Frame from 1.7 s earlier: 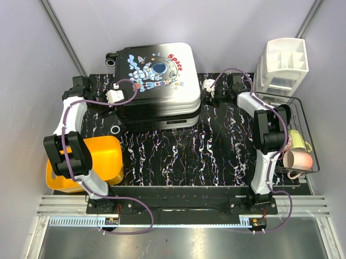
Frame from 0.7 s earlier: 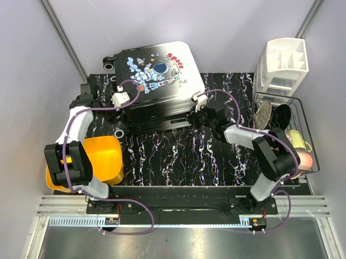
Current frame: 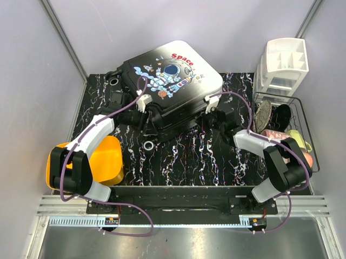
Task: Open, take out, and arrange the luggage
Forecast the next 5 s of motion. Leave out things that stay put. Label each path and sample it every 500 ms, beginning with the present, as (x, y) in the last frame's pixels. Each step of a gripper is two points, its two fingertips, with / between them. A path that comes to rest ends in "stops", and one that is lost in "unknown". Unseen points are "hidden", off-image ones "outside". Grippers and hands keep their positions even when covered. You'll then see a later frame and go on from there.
black and white space-print suitcase: (168, 91) (169, 91) (171, 92) (171, 92) (170, 92) (169, 91) (163, 91) (154, 92) (151, 91) (149, 90) (147, 89)
robot's left gripper: (152, 130)/(158, 133) (160, 131)/(166, 132) (123, 103)/(136, 114) (99, 81)/(112, 91) (109, 78)/(119, 88) (116, 79)/(122, 85) (103, 94)/(111, 98) (105, 109)/(113, 108) (108, 111)/(115, 109) (110, 115)/(116, 111) (114, 117)/(119, 112)
robot's right gripper: (195, 120)/(195, 120) (180, 130)/(180, 130) (182, 130)/(182, 130) (183, 130)/(183, 130) (183, 128)/(183, 128) (183, 127)/(183, 127) (183, 120)/(183, 120) (189, 118)/(189, 118) (182, 131)/(182, 131) (185, 118)/(185, 118) (178, 124)/(178, 124)

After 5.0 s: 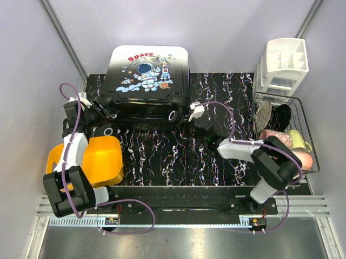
black and white space-print suitcase: (147, 89) (148, 89) (149, 88) (150, 88) (150, 88) (150, 88) (155, 88) (163, 89) (171, 92) stops
robot's left gripper: (114, 117)/(119, 112) (119, 118)/(124, 112) (123, 120)/(128, 114) (124, 120)/(129, 114) (127, 123)/(132, 119) (126, 126)/(132, 122) (135, 127)/(142, 123) (151, 132)/(160, 129) (151, 125)/(162, 137) (117, 111)/(132, 112) (110, 115)/(125, 112)
robot's right gripper: (178, 125)/(178, 125) (170, 121)/(170, 121) (156, 123)/(156, 123) (144, 124)/(144, 124) (137, 128)/(137, 128) (130, 136)/(136, 126) (174, 110)/(187, 101) (207, 113)/(222, 107) (203, 116)/(217, 110) (166, 132)/(177, 122) (151, 137)/(161, 128)

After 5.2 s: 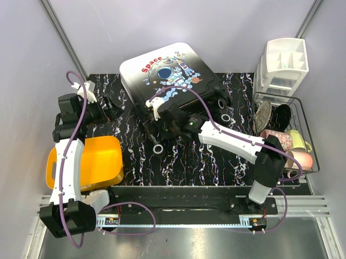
black and white space-print suitcase: (171, 92) (171, 92) (171, 92) (174, 106) (172, 108) (171, 107) (163, 103) (156, 99) stops
robot's left gripper: (108, 114)/(123, 111) (108, 111)/(123, 108) (105, 111)/(121, 107) (108, 96)/(122, 94) (111, 82)/(122, 79) (110, 90)/(120, 86) (100, 96)/(110, 91) (102, 93)/(112, 89) (109, 91)/(120, 89) (109, 92)/(120, 90) (110, 94)/(121, 92)
robot's right gripper: (151, 137)/(164, 127) (155, 137)/(169, 128) (158, 137)/(165, 132) (189, 155)/(194, 145) (216, 121)/(226, 118) (215, 119)/(218, 118) (196, 87)/(199, 85) (212, 99)/(222, 92) (200, 127)/(205, 117) (193, 123)/(195, 118) (195, 127)/(195, 127)

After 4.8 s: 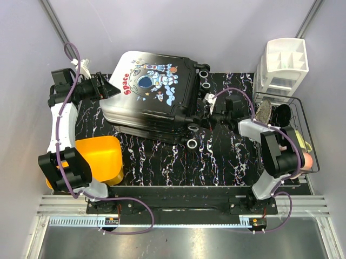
robot's left gripper: (109, 92)/(120, 90) (120, 99)/(131, 101) (141, 106)/(149, 118) (148, 107)/(155, 118) (155, 109)/(162, 119) (153, 107)/(161, 117) (152, 105)/(161, 113) (135, 102)/(148, 111) (101, 100)/(116, 103) (111, 125)/(121, 122) (115, 117)/(123, 112)
robot's right gripper: (195, 124)/(195, 124) (192, 133)/(192, 133) (187, 138)/(187, 138) (183, 141)/(183, 141) (177, 144)/(177, 144) (166, 147)/(166, 147) (149, 144)/(149, 144) (137, 155)/(144, 145) (169, 122)/(180, 111) (204, 83)/(218, 76) (202, 83)/(213, 71)

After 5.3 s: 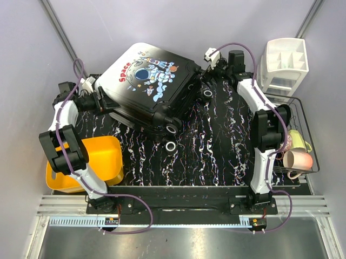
black and white space-print suitcase: (152, 92) (152, 92) (159, 95) (167, 96) (158, 90) (142, 88) (141, 89) (141, 89) (141, 89) (141, 85) (140, 79)
robot's left gripper: (113, 110)/(120, 105) (112, 110)/(120, 106) (115, 114)/(124, 111) (116, 91)/(125, 88) (105, 88)/(119, 91) (115, 98)/(129, 105) (152, 113)/(165, 122) (167, 117)/(183, 124) (171, 118)/(186, 121) (166, 111)/(176, 112) (129, 91)/(139, 92)
robot's right gripper: (202, 80)/(211, 67) (203, 79)/(207, 74) (209, 100)/(214, 95) (207, 116)/(214, 113) (185, 116)/(192, 115) (163, 115)/(171, 115) (187, 95)/(199, 94) (200, 98)/(214, 99) (202, 101)/(215, 102) (199, 105)/(210, 104) (189, 90)/(200, 89)

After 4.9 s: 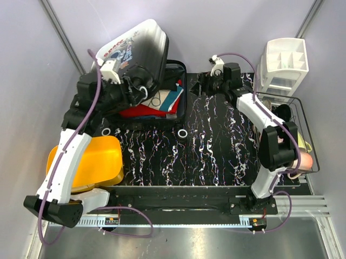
black and white space-print suitcase: (141, 80) (133, 77) (124, 74) (110, 73) (98, 71) (87, 73) stops
yellow plastic basket: (85, 164) (85, 164) (85, 164) (85, 164) (85, 164) (85, 164) (85, 164) (86, 164) (122, 164) (145, 165) (147, 164)
robot's left gripper: (135, 93)/(144, 94) (95, 82)/(106, 80) (69, 83)/(82, 80) (49, 82)/(64, 81) (21, 82)/(47, 79) (28, 87)/(57, 86) (80, 115)/(98, 126) (105, 150)/(114, 161) (151, 150)/(157, 160) (169, 131)/(176, 145) (129, 73)/(141, 90)
robot's right gripper: (190, 91)/(200, 90) (183, 103)/(193, 105) (175, 105)/(179, 106) (166, 104)/(171, 105) (166, 107)/(170, 108) (166, 108)/(170, 109) (163, 109)/(172, 111) (181, 100)/(190, 102) (194, 106)/(203, 108) (199, 105)/(210, 106) (202, 96)/(214, 93)

